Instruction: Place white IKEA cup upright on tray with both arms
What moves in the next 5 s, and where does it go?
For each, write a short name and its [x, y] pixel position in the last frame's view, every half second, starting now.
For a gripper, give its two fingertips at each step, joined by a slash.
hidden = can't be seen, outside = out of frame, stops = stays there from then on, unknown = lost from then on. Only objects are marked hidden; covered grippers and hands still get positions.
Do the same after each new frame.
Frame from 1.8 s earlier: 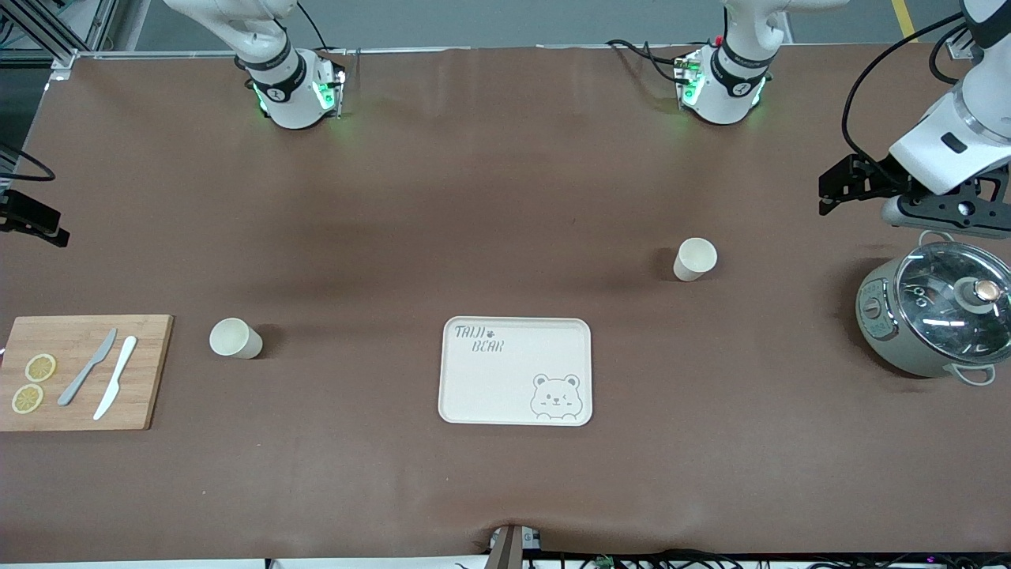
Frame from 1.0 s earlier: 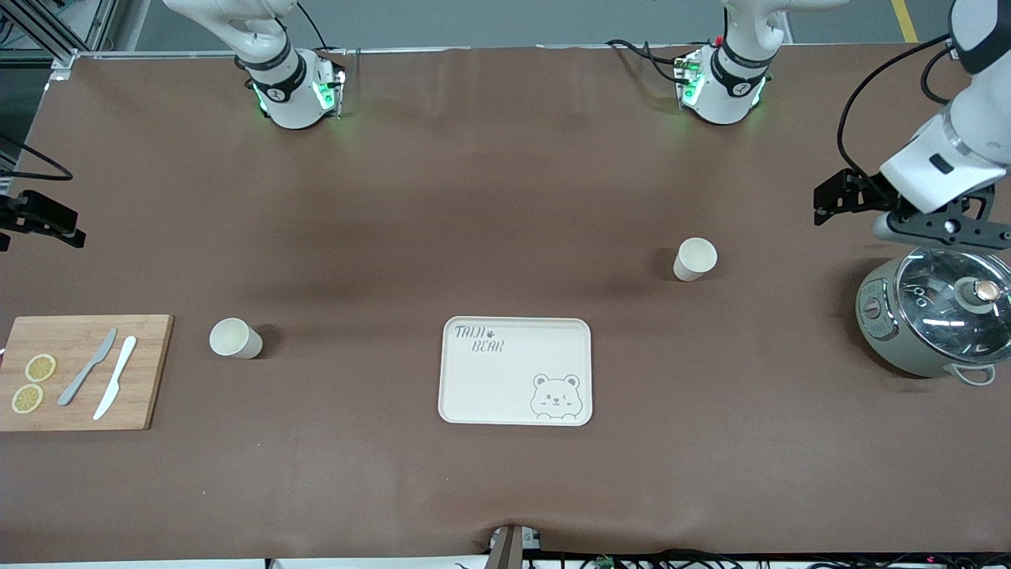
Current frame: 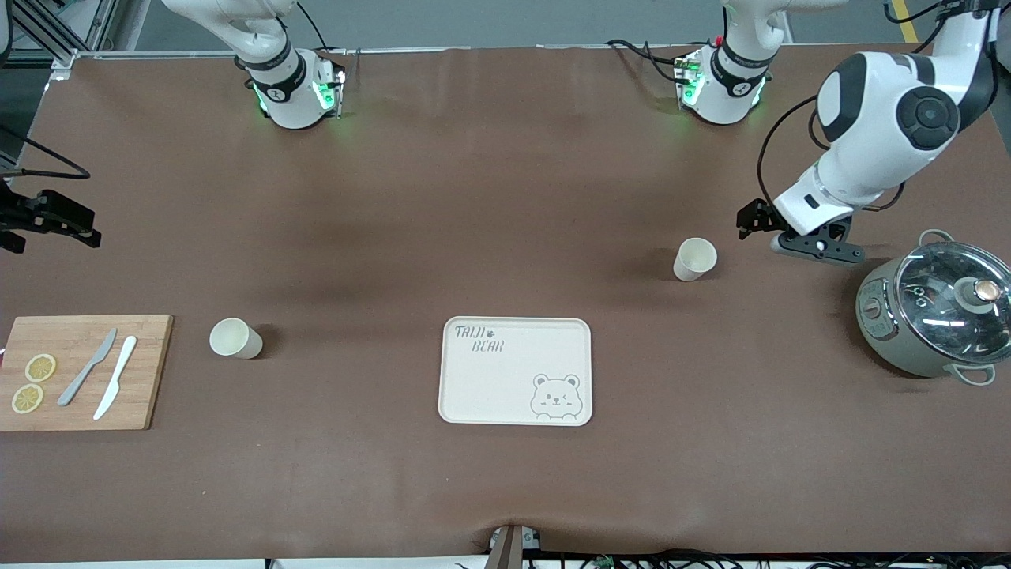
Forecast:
white cup: [695, 259] [695, 259] [695, 259] [695, 259] [695, 259] [695, 259] [695, 259] [695, 259] [695, 259] [696, 277] [678, 303]
robot's left gripper: [743, 236]/[791, 246] [723, 242]/[768, 250] [702, 249]/[746, 256] [696, 253]/[737, 259] [692, 259]/[732, 266] [689, 261]/[729, 268] [689, 261]/[729, 268] [690, 261]/[726, 267] [702, 264]/[709, 265] [709, 285]/[711, 286] [694, 311]/[695, 311]
robot's right gripper: [27, 247]/[97, 241] [18, 250]/[89, 245] [19, 258]/[91, 252] [83, 245]/[147, 234] [87, 293]/[147, 273] [122, 334]/[176, 310] [87, 342]/[148, 326] [109, 334]/[164, 326] [138, 336]/[185, 329] [157, 347]/[202, 337] [163, 346]/[207, 336]

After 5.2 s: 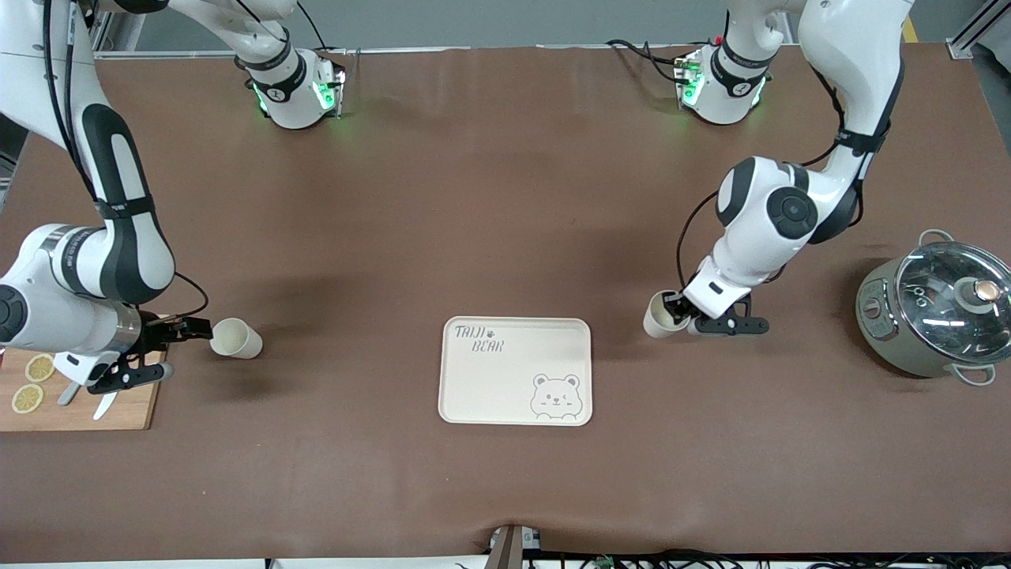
white cup: [665, 315] [609, 334] [584, 335] [568, 339] [567, 344] stops
robot's left gripper: [676, 321]/[677, 321] [618, 338]/[620, 338] [582, 340]/[584, 340] [576, 342]/[578, 342] [578, 347]/[579, 347] [578, 353]/[579, 353] [572, 355]/[584, 353] [556, 355]/[596, 346] [561, 359]/[602, 350] [573, 349]/[615, 338] [598, 346]/[644, 334]
robot's right gripper: [167, 346]/[210, 334] [175, 345]/[217, 333] [177, 349]/[219, 337] [185, 346]/[226, 335] [190, 346]/[231, 335] [193, 345]/[234, 334] [194, 344]/[235, 333] [204, 343]/[231, 336] [216, 341]/[225, 339] stops

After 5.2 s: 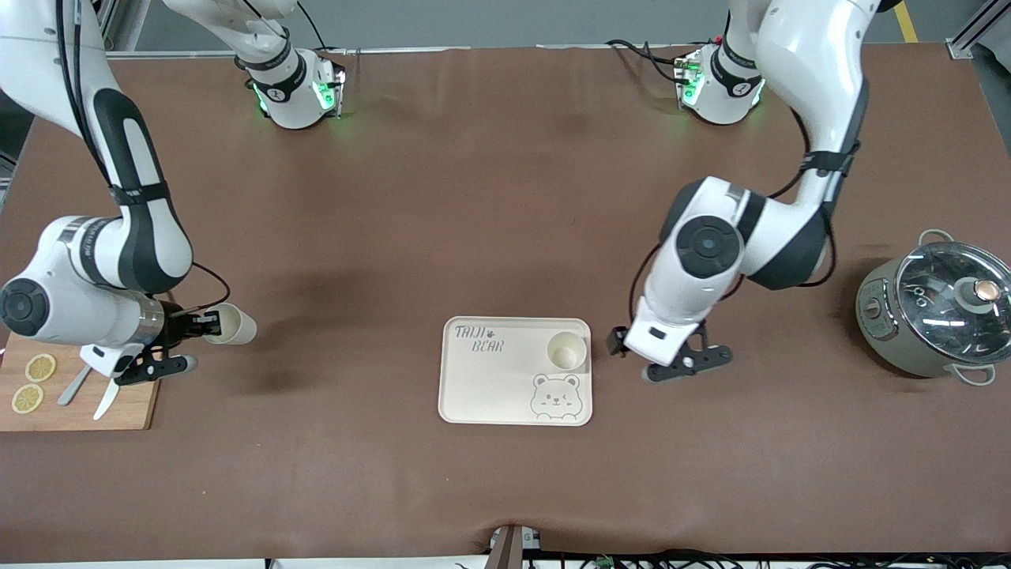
white cup: [231, 324] [280, 323] [359, 329] [428, 347] [462, 355] [476, 358] stops
robot's left gripper: [620, 351]/[667, 339] [686, 370]/[736, 359] [768, 341]/[827, 334] [769, 295]/[830, 294] [768, 269]/[830, 268] [789, 244]/[850, 245] [807, 220]/[870, 222] [838, 216]/[904, 218] [834, 223]/[900, 226] [827, 221]/[892, 229] [824, 215]/[889, 223]
robot's right gripper: [217, 331]/[219, 330] [264, 320]/[267, 320] [352, 321]/[355, 321] [424, 341]/[426, 342] [454, 348]/[456, 349] [464, 350]/[466, 351] [470, 352]/[471, 353] [452, 350]/[477, 362] [425, 325]/[468, 342] [333, 220]/[387, 235] [179, 162]/[235, 167]

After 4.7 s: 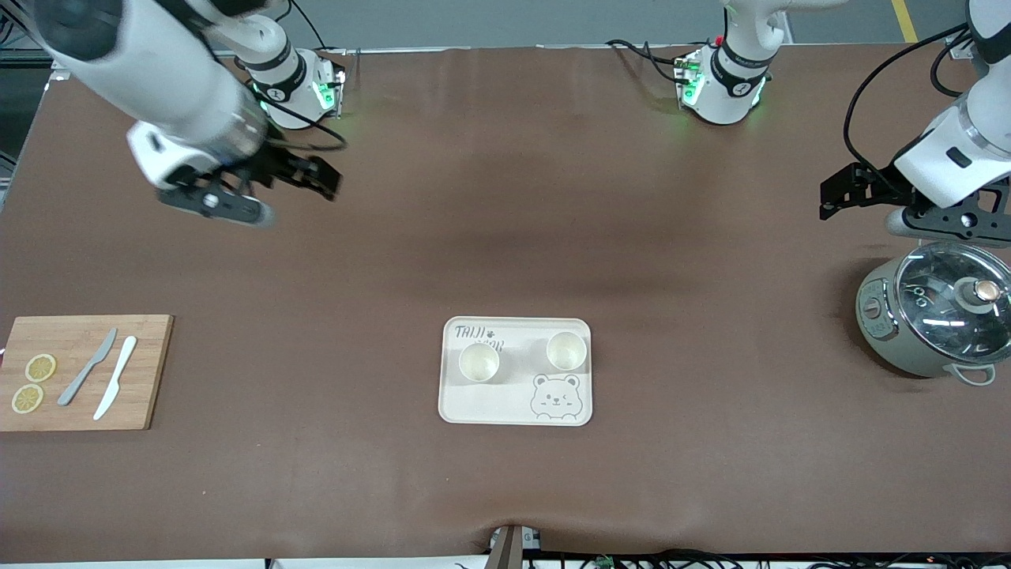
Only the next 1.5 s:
robot's right gripper: [271, 179]/[328, 189] [89, 165]/[147, 167] [63, 171]/[122, 172] [63, 171]/[123, 173]

